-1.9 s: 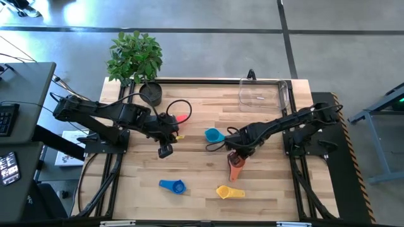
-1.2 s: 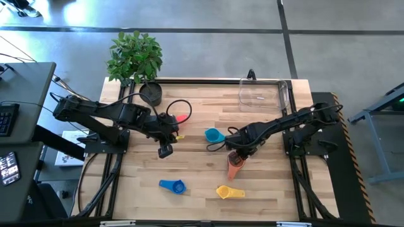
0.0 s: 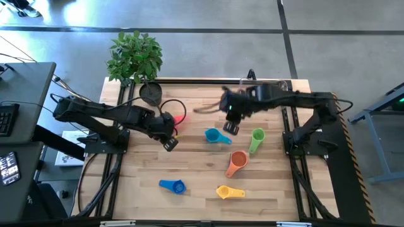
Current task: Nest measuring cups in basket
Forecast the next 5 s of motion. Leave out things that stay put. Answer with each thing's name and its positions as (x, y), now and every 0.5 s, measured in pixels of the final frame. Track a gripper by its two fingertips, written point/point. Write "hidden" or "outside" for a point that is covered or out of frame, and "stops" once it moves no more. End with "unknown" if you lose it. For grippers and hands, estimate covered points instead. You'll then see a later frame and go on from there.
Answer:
red measuring cup: (177, 124) (177, 124) (177, 124) (177, 124) (177, 124) hidden hidden (186, 123) (192, 124) (191, 135) (191, 146)
robot's left gripper: (170, 136)/(171, 137) (167, 129)/(168, 130) (166, 122)/(167, 127) (168, 124)/(168, 128) (168, 129)/(167, 133) (167, 130)/(167, 133) (167, 131)/(167, 131) (170, 128)/(170, 128) (181, 127)/(180, 127) (184, 135)/(184, 135) (182, 148)/(182, 148)
robot's right gripper: (227, 116)/(228, 113) (228, 95)/(229, 91) (228, 91)/(229, 88) (226, 90)/(227, 86) (226, 90)/(227, 86) (226, 90)/(227, 86) (225, 90)/(228, 87) (228, 100)/(230, 98) (235, 117)/(238, 114) (240, 140)/(243, 137) (228, 165)/(230, 162)

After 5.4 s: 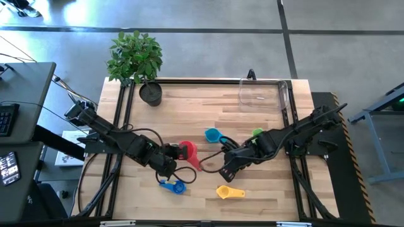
red measuring cup: (190, 155) (193, 152) (195, 149) (198, 146) (199, 145) (207, 145) (218, 145) (230, 146) (241, 146) (244, 143) (239, 152)
robot's left gripper: (182, 149)/(181, 149) (184, 146)/(184, 146) (184, 144)/(184, 144) (190, 139)/(190, 139) (190, 139)/(190, 139) (191, 139)/(190, 139) (194, 134)/(191, 135) (191, 129)/(190, 131) stops
robot's right gripper: (224, 167)/(227, 164) (205, 160)/(207, 157) (201, 154)/(204, 151) (201, 150)/(203, 147) (202, 148)/(202, 148) (203, 148)/(203, 148) (213, 150)/(213, 150) (232, 151)/(232, 151) (240, 152)/(240, 152) (242, 146)/(242, 146) (236, 156)/(236, 156)

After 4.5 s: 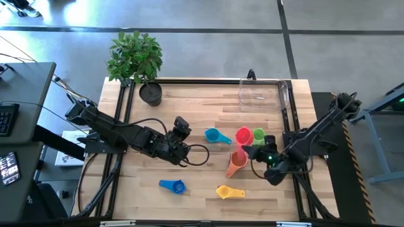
red measuring cup: (244, 143) (239, 152) (236, 159) (236, 160) (238, 156) (237, 160) (236, 161) stops
robot's right gripper: (242, 146)/(242, 146) (236, 156)/(236, 156) (234, 165)/(234, 165) (234, 165)/(234, 165) (240, 156)/(240, 156) (235, 164)/(235, 164) (234, 165)/(234, 165) (233, 165)/(233, 165) (232, 166)/(233, 166) (232, 171)/(234, 172) (232, 175)/(235, 176)

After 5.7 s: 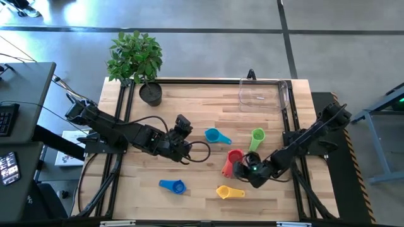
robot's left gripper: (192, 127)/(191, 130) (193, 127)/(192, 129) (195, 134)/(194, 137) (202, 143)/(201, 146) (210, 151)/(210, 154) (214, 153)/(214, 156) (215, 156)/(216, 159) (216, 157)/(217, 160) stops
robot's right gripper: (236, 174)/(238, 175) (233, 172)/(235, 173) (230, 170)/(232, 171) (228, 170)/(230, 171) (227, 170)/(229, 171) (227, 170)/(229, 171) (227, 169)/(229, 170) (227, 171)/(229, 172) (229, 171)/(231, 172) (228, 167)/(230, 169) (226, 168)/(228, 169)

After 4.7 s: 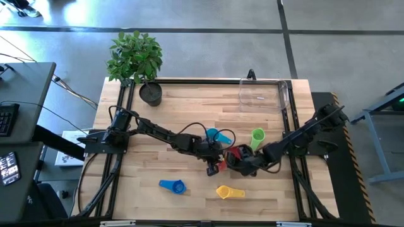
robot's left gripper: (220, 159)/(220, 162) (214, 158)/(214, 161) (204, 145)/(204, 148) (194, 119)/(195, 122) (181, 99)/(182, 101) (161, 94)/(163, 96) (148, 91)/(150, 93) stops
robot's right gripper: (227, 166)/(229, 167) (225, 172)/(227, 173) (216, 164)/(217, 165) (205, 138)/(206, 138) (201, 120)/(201, 119) (208, 96)/(207, 95) (204, 99)/(204, 97) (213, 110)/(214, 107) (212, 128)/(212, 124) (213, 133)/(213, 127) (213, 132)/(213, 128)

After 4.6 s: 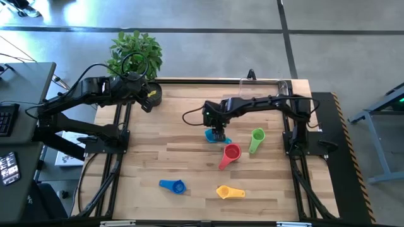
teal measuring cup: (217, 136) (217, 136) (215, 136) (211, 134) (217, 132) (224, 137) (228, 147) (229, 154) (229, 156) (229, 158) hidden
robot's right gripper: (213, 133)/(213, 128) (213, 131)/(213, 129) (213, 128)/(213, 128) (212, 124)/(212, 124) (219, 121)/(219, 121) (232, 131)/(232, 131) (240, 144)/(240, 144) (240, 152)/(240, 152) (239, 152)/(239, 152) (238, 153)/(240, 153) (230, 164)/(234, 165)

